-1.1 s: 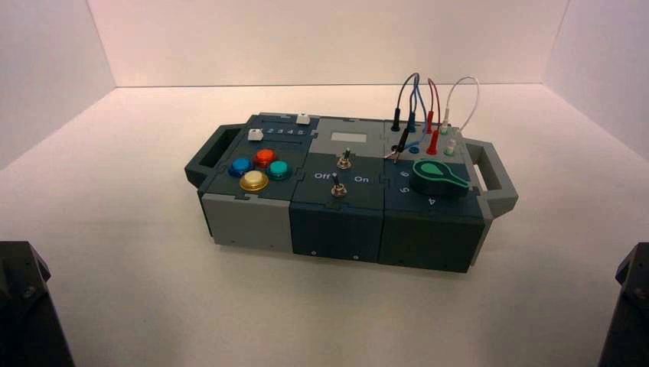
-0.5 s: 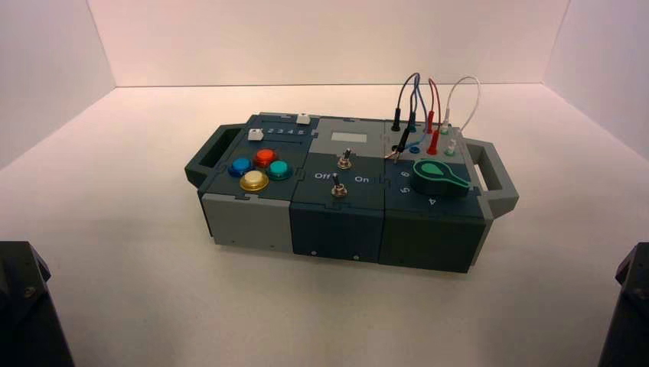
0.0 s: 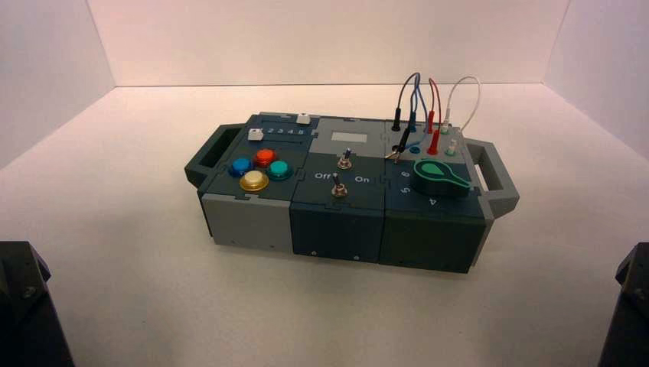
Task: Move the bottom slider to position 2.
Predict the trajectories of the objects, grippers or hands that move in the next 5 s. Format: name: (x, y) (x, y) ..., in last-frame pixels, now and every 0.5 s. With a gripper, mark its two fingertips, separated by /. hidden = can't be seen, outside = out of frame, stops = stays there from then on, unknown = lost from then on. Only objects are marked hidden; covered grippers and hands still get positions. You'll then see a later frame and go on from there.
robot's left gripper: outside (120, 7)/(120, 7) (162, 44)/(162, 44) (189, 76)/(189, 76) (206, 89)/(206, 89) (225, 107)/(225, 107) (240, 121)/(240, 121) (247, 126)/(247, 126) (253, 127)/(253, 127) stops
robot's right gripper: outside outside (474, 31)/(474, 31) (445, 37)/(446, 37) (436, 41)/(436, 41) (419, 62)/(420, 62) (415, 58)/(415, 58) stops

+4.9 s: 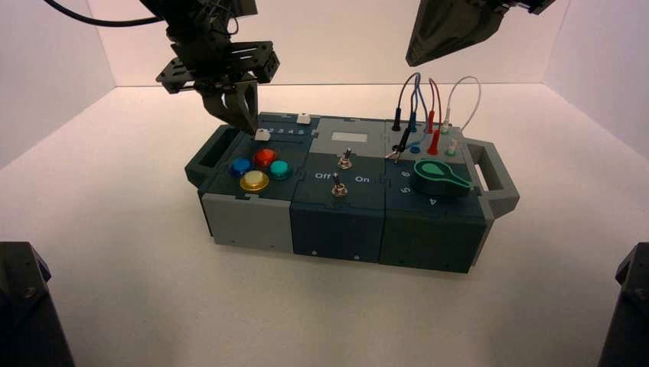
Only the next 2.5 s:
robot's left gripper: (255, 129)/(255, 129) (256, 132)/(256, 132) (256, 132)/(256, 132) (260, 131)/(260, 131) (238, 49)/(239, 49) (223, 51)/(223, 51)
robot's right gripper: (415, 58)/(415, 58) (415, 58)/(415, 58) (415, 59)/(415, 59) (415, 57)/(415, 57) (421, 49)/(422, 49) (419, 38)/(420, 38)

